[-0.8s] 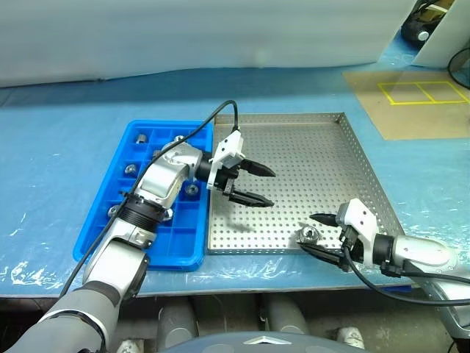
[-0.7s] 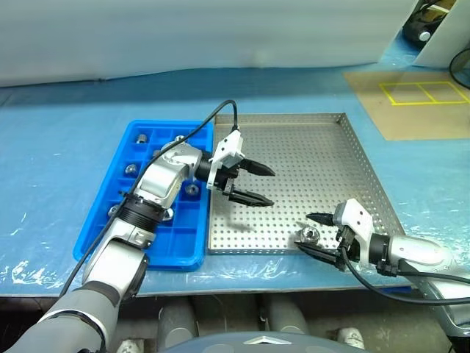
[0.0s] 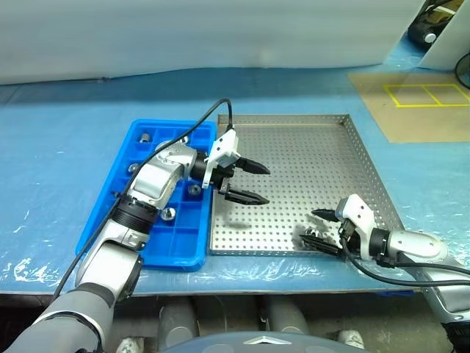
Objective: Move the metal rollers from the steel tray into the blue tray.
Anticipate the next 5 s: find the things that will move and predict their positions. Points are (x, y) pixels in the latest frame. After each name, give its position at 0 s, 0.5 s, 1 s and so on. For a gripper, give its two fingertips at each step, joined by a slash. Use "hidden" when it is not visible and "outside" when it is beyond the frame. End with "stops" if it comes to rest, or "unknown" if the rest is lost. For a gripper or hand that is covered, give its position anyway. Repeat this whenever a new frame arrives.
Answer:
metal roller: (313, 235) (316, 232) (319, 233) (322, 236) (323, 233) (319, 225) (290, 201) (247, 187) (234, 216) (228, 216) (222, 216)
left gripper: (270, 173)/(269, 201) (270, 170)/(268, 200) (270, 169)/(269, 198) (269, 168)/(268, 198) (267, 168)/(267, 197) (258, 161)/(258, 189) (213, 124)/(218, 150) (160, 79)/(174, 102) (181, 154)/(187, 180) (185, 158)/(191, 185) (189, 162)/(195, 190)
right gripper: (311, 212)/(299, 235) (310, 215)/(301, 233) (313, 218)/(304, 236) (322, 218)/(311, 242) (320, 220)/(312, 239) (314, 217)/(307, 231) (284, 193)/(279, 208) (240, 180)/(239, 196) (222, 210)/(225, 230) (216, 210)/(221, 231) (210, 210)/(217, 232)

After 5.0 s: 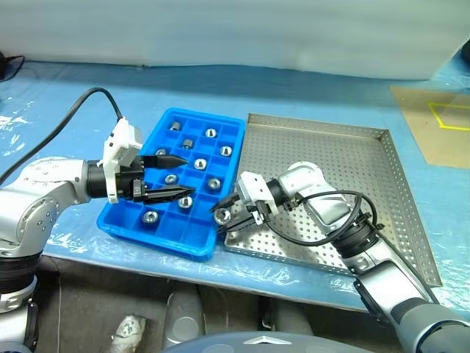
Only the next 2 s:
metal roller: (222, 216) (201, 223) (200, 233) (196, 233) (192, 234)
left gripper: (189, 162)/(195, 190) (189, 157)/(197, 184) (196, 148)/(203, 175) (202, 132)/(210, 155) (205, 136)/(214, 157)
right gripper: (210, 210)/(217, 232) (189, 211)/(195, 234) (202, 188)/(208, 222) (257, 150)/(249, 177) (277, 144)/(264, 168)

